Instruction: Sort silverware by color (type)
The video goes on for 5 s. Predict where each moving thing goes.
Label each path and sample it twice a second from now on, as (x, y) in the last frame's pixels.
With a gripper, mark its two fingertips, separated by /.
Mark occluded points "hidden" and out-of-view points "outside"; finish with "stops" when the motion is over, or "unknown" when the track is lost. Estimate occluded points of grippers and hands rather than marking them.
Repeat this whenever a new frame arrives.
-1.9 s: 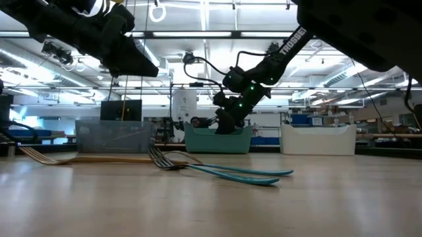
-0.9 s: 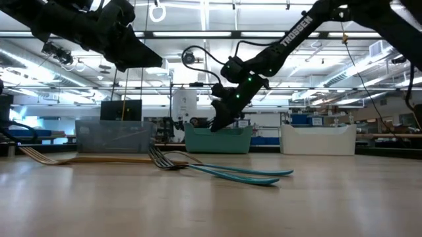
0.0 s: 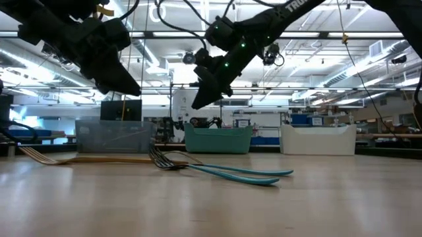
robot's left gripper: (140, 93)/(139, 89) (128, 98)/(126, 94) (123, 101)/(121, 96) (109, 102)/(106, 96) (123, 111)/(120, 107) (125, 135)/(123, 133) (119, 154)/(117, 153) (117, 156)/(114, 156) (117, 154)/(113, 153) (114, 158)/(111, 158) (117, 163)/(114, 163)
robot's right gripper: (193, 107)/(196, 107) (181, 102)/(185, 103) (171, 91)/(174, 93) (167, 79)/(170, 82) (190, 111)/(190, 111) (197, 111)/(198, 109) (191, 105)/(193, 103) (191, 105)/(193, 103) (189, 103)/(191, 102) (186, 101)/(188, 100) (186, 101)/(188, 100)

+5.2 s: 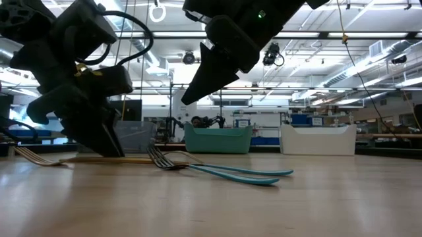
gold fork with orange handle: (133, 157) (136, 157) (136, 157) (130, 151) (124, 146) (117, 140) (116, 120) (114, 99) (116, 89) (122, 88) (126, 94)
robot's left gripper: (123, 159)/(119, 160) (141, 147)/(138, 148) (135, 169)/(133, 170) (127, 173)/(127, 173) (117, 160)/(116, 160) (123, 143)/(122, 144) (126, 124)/(126, 124) (127, 110)/(127, 110) (128, 85)/(128, 85) (131, 87)/(131, 87) (134, 94)/(135, 95)
robot's right gripper: (186, 101)/(188, 99) (186, 101)/(188, 99) (187, 100)/(189, 98) (192, 104)/(193, 102) (196, 121)/(198, 120) (211, 131)/(212, 129) (215, 133)/(216, 130) (215, 132)/(216, 129) (214, 131)/(215, 128) (214, 131)/(215, 128) (212, 123)/(214, 119)

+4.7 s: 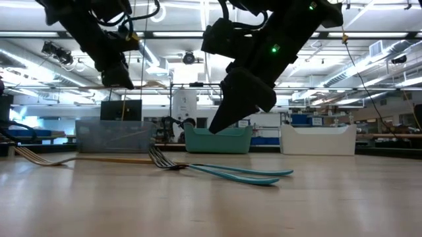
gold fork with orange handle: (124, 88) (128, 99) (123, 105) (117, 115) (115, 121) (113, 130) (114, 135) stops
robot's left gripper: (132, 87)/(132, 87) (136, 97)/(136, 97) (129, 102)/(130, 102) (124, 111)/(125, 111) (124, 118)/(124, 118) (122, 126)/(122, 126) (122, 121)/(127, 124) (127, 120)/(131, 123) (130, 114)/(134, 116) (132, 112)/(136, 114) (136, 109)/(138, 110)
robot's right gripper: (213, 130)/(214, 127) (209, 119)/(211, 115) (210, 119)/(212, 116) (209, 119)/(210, 115) (207, 118)/(209, 115) stops

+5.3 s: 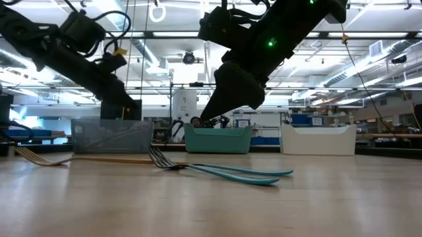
gold fork with orange handle: (100, 159) (100, 159) (100, 159) (100, 159) (100, 159) (100, 159) (100, 159) (100, 159) (100, 159) (100, 159) (97, 149)
robot's left gripper: (137, 105)/(138, 106) (132, 114)/(131, 113) (117, 113)/(115, 111) (110, 109)/(107, 107) (102, 106)/(98, 102) (112, 126)/(107, 124) (110, 150)/(103, 150) (106, 163)/(100, 165) (101, 169)/(97, 171) (97, 171)/(96, 171) (93, 160)/(92, 160)

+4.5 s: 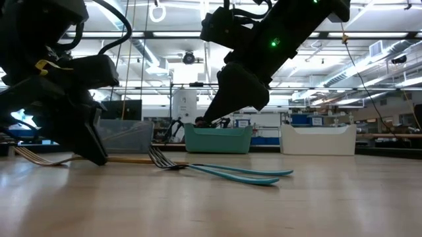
gold fork with orange handle: (100, 159) (97, 149) (96, 134) (101, 120) (106, 115) (116, 101) (122, 98) (127, 99) (133, 96) (141, 91) (148, 91)
robot's left gripper: (97, 171)/(96, 171) (93, 160)/(92, 160) (102, 136)/(102, 136) (110, 119)/(110, 119) (112, 115)/(112, 115) (121, 102)/(121, 102) (127, 98)/(127, 98) (130, 101)/(130, 102) (134, 102)/(134, 102) (144, 91)/(144, 91) (152, 90)/(152, 90)
robot's right gripper: (207, 118)/(209, 115) (207, 118)/(209, 115) (207, 119)/(209, 115) (207, 119)/(209, 115) (207, 119)/(209, 115) (204, 118)/(205, 114) (198, 113)/(199, 109) (197, 112)/(197, 108) (197, 112)/(197, 108) (193, 120)/(194, 116) (196, 122)/(197, 118)

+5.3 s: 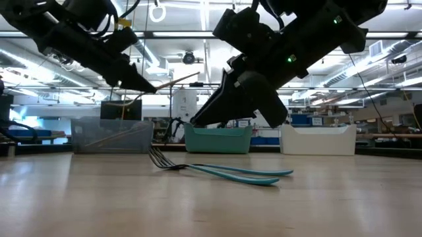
gold fork with orange handle: (152, 90) (161, 83) (171, 84) (167, 88) (157, 82) (148, 86) (142, 92) (136, 96) (129, 105) (125, 111) (122, 117)
robot's left gripper: (155, 90)/(155, 90) (162, 83)/(162, 83) (173, 83)/(173, 83) (169, 88)/(169, 88) (159, 81)/(159, 81) (151, 86)/(151, 86) (143, 95)/(143, 95) (135, 98)/(135, 98) (127, 106)/(127, 107) (125, 111)/(125, 112) (121, 120)/(121, 120)
robot's right gripper: (198, 121)/(199, 117) (198, 121)/(199, 117) (198, 121)/(198, 117) (198, 121)/(199, 117) (203, 124)/(204, 120) (200, 119)/(201, 116) (199, 118)/(200, 115) (199, 118)/(200, 115) (199, 118)/(200, 115) (193, 112)/(195, 108) (193, 113)/(194, 110)

